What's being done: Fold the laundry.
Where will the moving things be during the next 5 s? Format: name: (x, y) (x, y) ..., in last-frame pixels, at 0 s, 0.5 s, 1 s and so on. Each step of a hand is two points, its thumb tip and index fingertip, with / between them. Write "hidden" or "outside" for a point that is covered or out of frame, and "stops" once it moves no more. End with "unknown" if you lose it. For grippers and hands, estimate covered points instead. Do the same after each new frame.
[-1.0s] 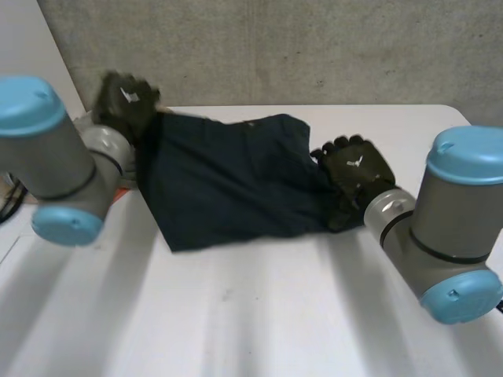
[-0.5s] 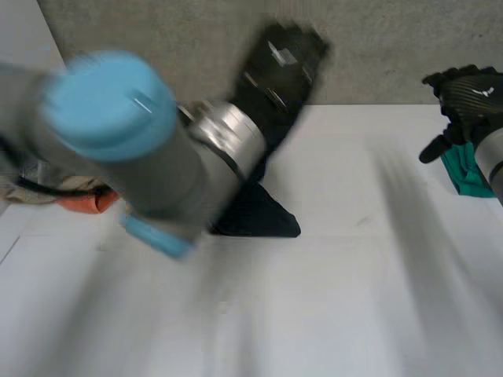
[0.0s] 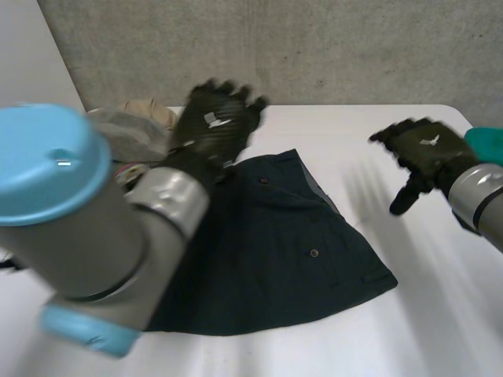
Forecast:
dark shorts with buttons: (252, 254) (252, 254) (253, 256) (244, 94) (108, 265) (110, 269) (116, 260) (119, 256) (164, 222) (231, 193) (252, 180)
left black-gloved robot hand: (238, 156)/(264, 102) (151, 348)/(171, 287) (154, 324)/(169, 291) outside (130, 91)/(138, 81) (98, 112)/(105, 101) (63, 92)/(71, 81) (60, 82)/(69, 73) (50, 81)/(61, 69) (80, 105)/(91, 91) (132, 87)/(140, 63)
right black-gloved robot hand: (395, 210)/(371, 139) (377, 306)/(343, 259) (369, 298)/(343, 271) outside (328, 111)/(319, 83) (244, 228)/(230, 165) (299, 138)/(286, 110) (274, 170)/(258, 129) (272, 169)/(259, 134) (321, 139)/(307, 121) (335, 106)/(323, 81)

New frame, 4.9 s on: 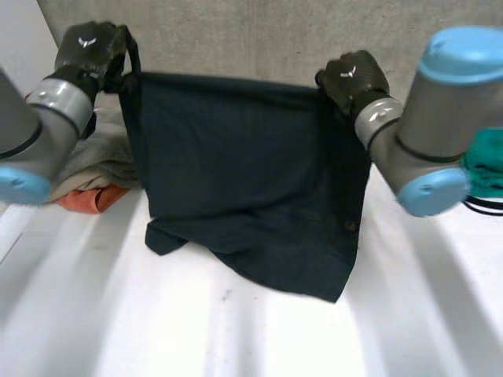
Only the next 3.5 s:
dark shorts with buttons: (250, 176) (262, 198) (262, 198) (260, 192) (258, 186) (253, 169) (249, 151) (245, 137)
left black-gloved robot hand: (127, 83)/(137, 72) (152, 102)/(155, 28) (139, 240)/(152, 206) (143, 230)/(154, 204) (148, 220)/(155, 202) (147, 184)/(154, 168) (146, 148)/(154, 133) (145, 119)/(153, 106)
right black-gloved robot hand: (334, 102)/(321, 88) (341, 122)/(332, 53) (337, 290)/(314, 245) (338, 258)/(320, 223) (338, 225)/(325, 200) (337, 185)/(326, 164) (337, 144)/(326, 127) (336, 112)/(326, 98)

